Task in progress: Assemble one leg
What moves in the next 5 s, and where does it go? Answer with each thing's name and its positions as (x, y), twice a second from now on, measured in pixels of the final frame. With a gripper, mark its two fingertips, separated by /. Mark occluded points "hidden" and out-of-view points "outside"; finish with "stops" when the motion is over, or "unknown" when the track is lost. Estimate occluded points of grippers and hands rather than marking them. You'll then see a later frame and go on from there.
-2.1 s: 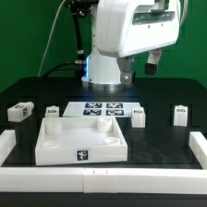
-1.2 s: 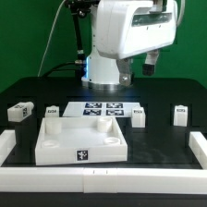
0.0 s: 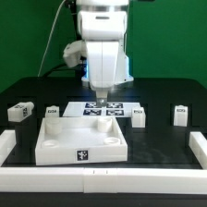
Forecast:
white square tabletop: (81, 140) (81, 140) (81, 140) (81, 140) (81, 140) (82, 142) (96, 144) (136, 149) (152, 152) stops
gripper: (100, 105)/(98, 94) (96, 110)/(92, 98) (91, 117)/(86, 105) (87, 132)/(84, 119) (85, 127)/(85, 122) (85, 125)/(84, 124) (101, 126)/(101, 125) (140, 133)/(140, 131) (152, 137)/(152, 135) (153, 141)/(150, 132) (154, 144)/(149, 130)

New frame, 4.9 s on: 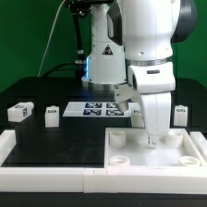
gripper: (154, 144)/(149, 130) (153, 120)/(153, 109) (149, 114)/(156, 104) (149, 111)/(172, 104) (166, 108)/(196, 105) (167, 107)/(197, 106) (167, 106)/(196, 106) (164, 106)/(192, 106) (165, 109)/(193, 110) (165, 112)/(192, 113) (173, 113)/(185, 113)

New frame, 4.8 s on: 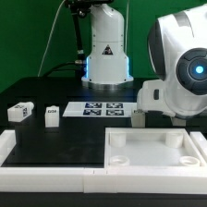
white table leg with tags: (178, 116) (178, 116) (180, 107) (183, 98) (187, 91) (192, 89) (196, 97) (197, 106) (196, 115) (193, 130) (193, 134)
gripper: (173, 113)/(185, 113) (173, 113)/(185, 113) (173, 89)/(186, 89) (177, 90)/(190, 90) (178, 91)/(192, 90) (186, 88)/(201, 86) (186, 95)/(201, 93) (189, 101)/(205, 98) (188, 111)/(204, 108) (180, 131)/(197, 128) (184, 135)/(200, 133)

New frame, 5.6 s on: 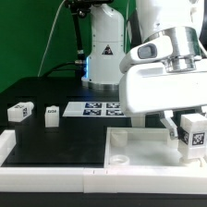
gripper: (181, 138)/(198, 136) (172, 139)/(205, 134) (176, 128)/outside (180, 122)/outside (180, 121)/outside (181, 122)/outside (179, 125)/outside (173, 130)/outside (170, 135)/(205, 127) (180, 133)/(197, 129) (181, 131)/(201, 132)

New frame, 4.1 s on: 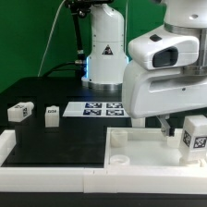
gripper: (174, 134)/(203, 128) (180, 133)/(198, 129) (182, 131)/(201, 132) (191, 129)/outside (187, 126)/outside (181, 129)/outside (181, 136)/outside (190, 134)/(205, 130) (187, 134)/(205, 133) (190, 132)/outside (191, 132)/(205, 137)

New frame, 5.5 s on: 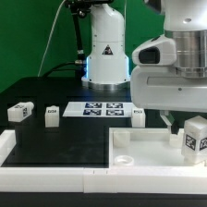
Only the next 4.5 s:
gripper: (179, 133)/outside (181, 139)/outside (184, 140)/outside (187, 137)/(205, 134) (186, 134)/(204, 137) (190, 133)/(204, 138) (180, 131)/outside (178, 134)/outside (178, 136)/outside (188, 134)/(205, 130)

